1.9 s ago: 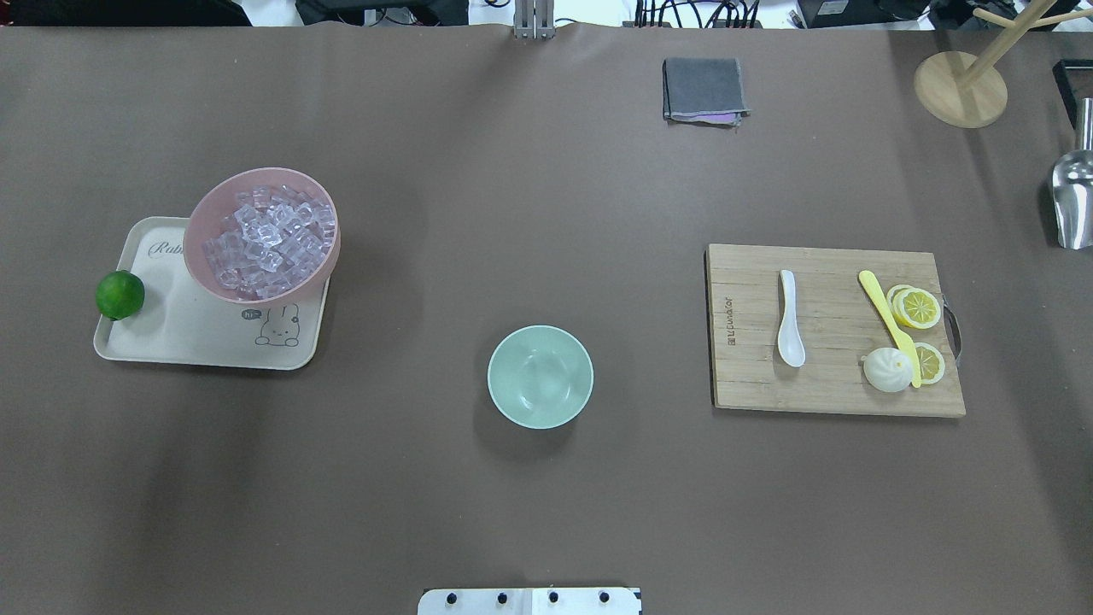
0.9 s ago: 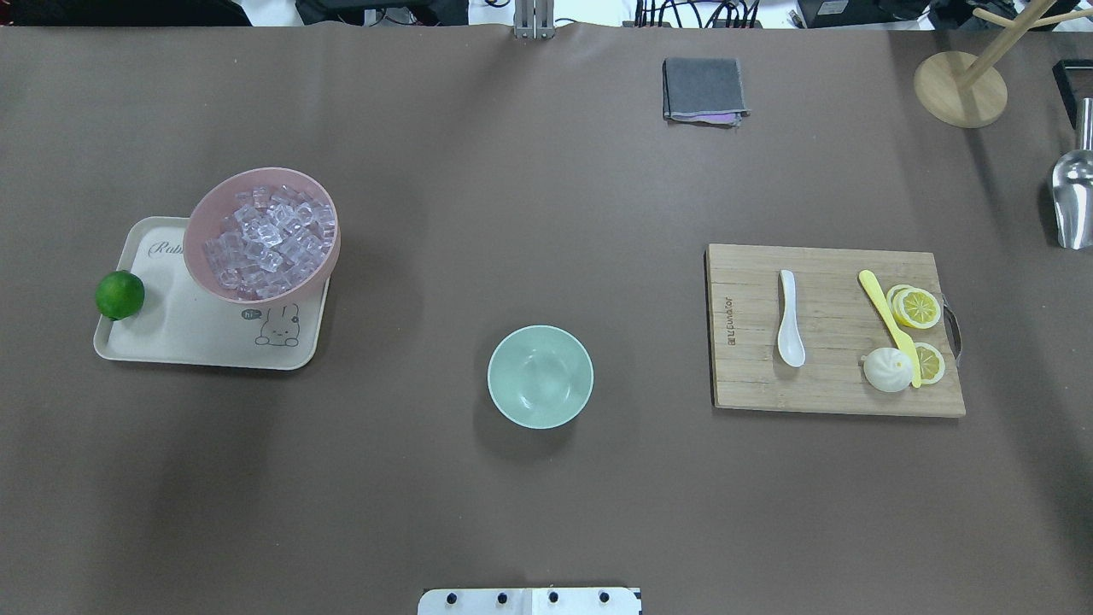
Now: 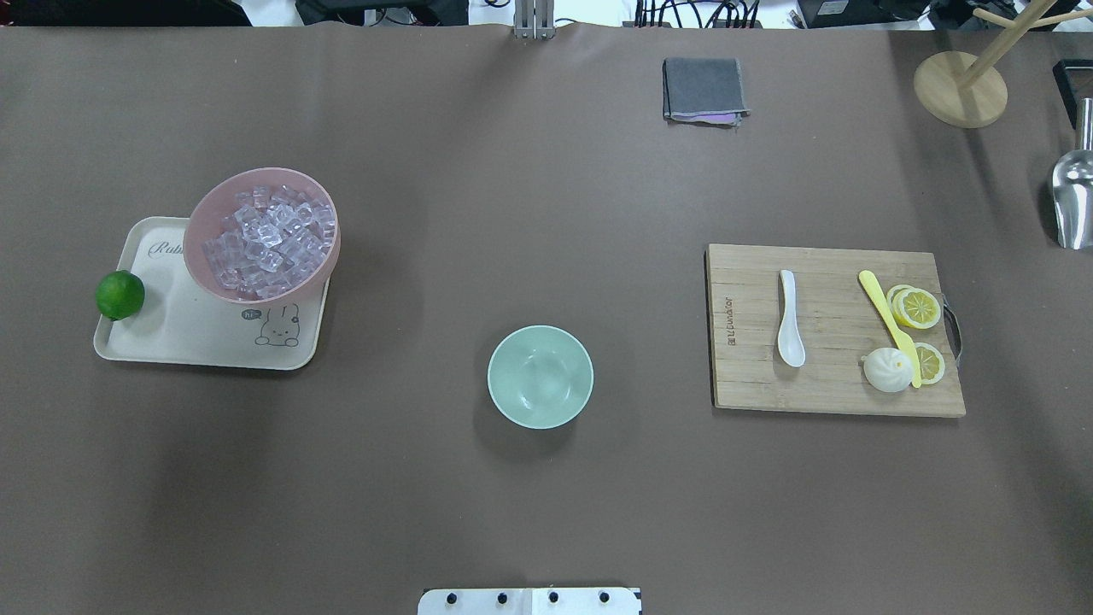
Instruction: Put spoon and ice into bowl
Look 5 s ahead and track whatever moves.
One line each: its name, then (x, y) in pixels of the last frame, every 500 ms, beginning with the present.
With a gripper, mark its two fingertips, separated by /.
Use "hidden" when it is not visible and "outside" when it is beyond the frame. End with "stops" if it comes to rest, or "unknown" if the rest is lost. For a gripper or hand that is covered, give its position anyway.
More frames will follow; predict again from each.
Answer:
clear ice cube: (272, 260) (272, 260) (272, 260) (272, 260) (272, 260) (272, 260) (272, 258) (273, 255) (273, 252) (324, 223) (454, 299)
robot's left gripper: outside outside (7, 129)/(62, 159) (145, 163)/(197, 197) (222, 193)/(265, 225) (243, 211)/(270, 231) (252, 221)/(278, 241) (258, 227)/(283, 247) (267, 231)/(282, 243) (304, 214)/(322, 222) (433, 275)/(451, 277)
robot's right gripper: outside outside (977, 212)/(1043, 200) (876, 234)/(944, 227) (862, 241)/(930, 233) stops

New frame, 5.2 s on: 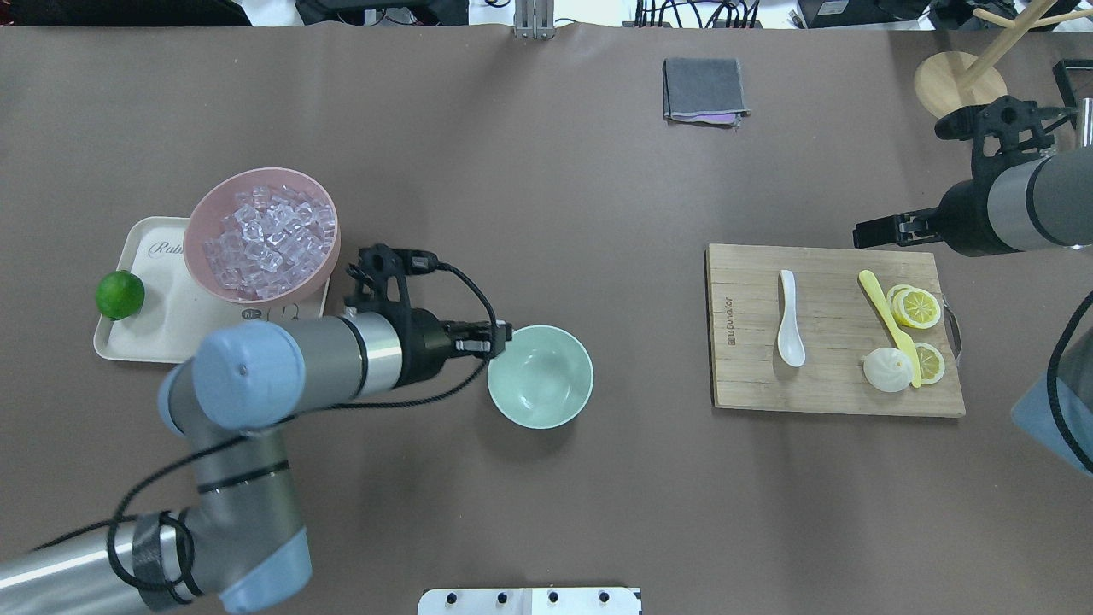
white spoon: (791, 323) (791, 323) (791, 323) (791, 323) (791, 323) (791, 323) (791, 323) (791, 323) (788, 323) (781, 323) (726, 313)
clear ice cube: (506, 338) (538, 396) hidden hidden hidden (526, 395) stops
robot's left gripper: (482, 323)/(501, 326) (527, 385)/(546, 388) (532, 381)/(568, 388) (506, 337)/(565, 345) (305, 204)/(362, 212) outside/(29, 149) outside stops
robot's right gripper: (857, 239)/(925, 231) (851, 244)/(919, 234) (842, 244)/(910, 234) (831, 245)/(900, 240) (808, 266)/(876, 268) (784, 285)/(849, 291) (760, 284)/(814, 291) (770, 286)/(807, 290) (773, 292)/(803, 296) (775, 296)/(786, 298) (737, 283)/(748, 287)

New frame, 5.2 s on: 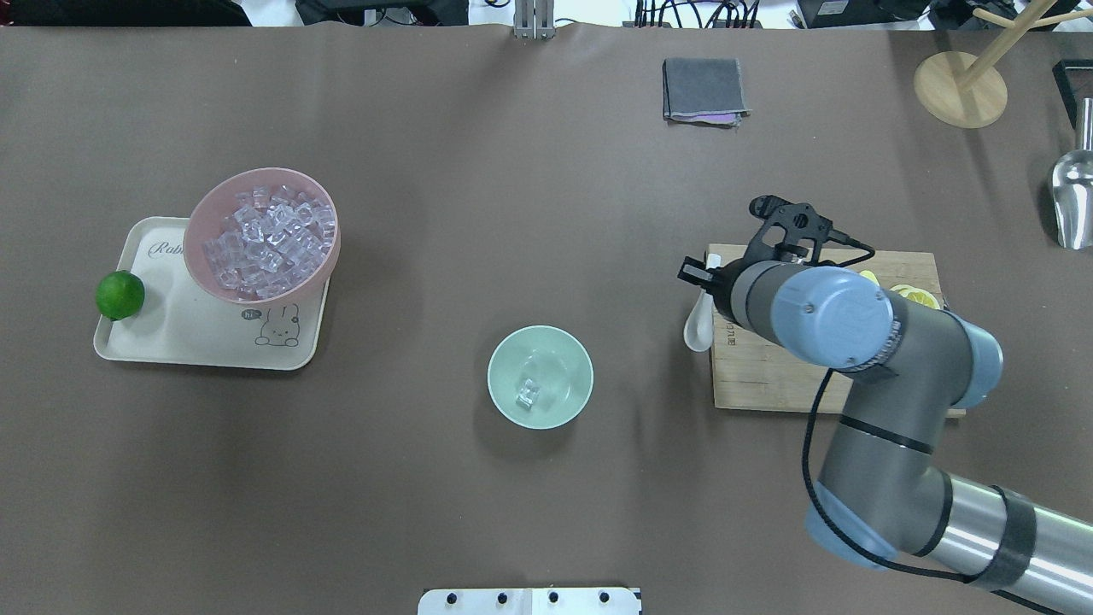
white spoon: (702, 309) (595, 350) hidden hidden hidden (562, 367) stops
robot's right gripper: (702, 279)/(713, 284) (604, 311)/(615, 316) (568, 335)/(580, 339) (550, 335)/(592, 350) (547, 291)/(615, 309) (583, 241)/(654, 252) (631, 222)/(702, 223) (794, 211)/(862, 195) (1003, 227)/(1067, 205) outside outside

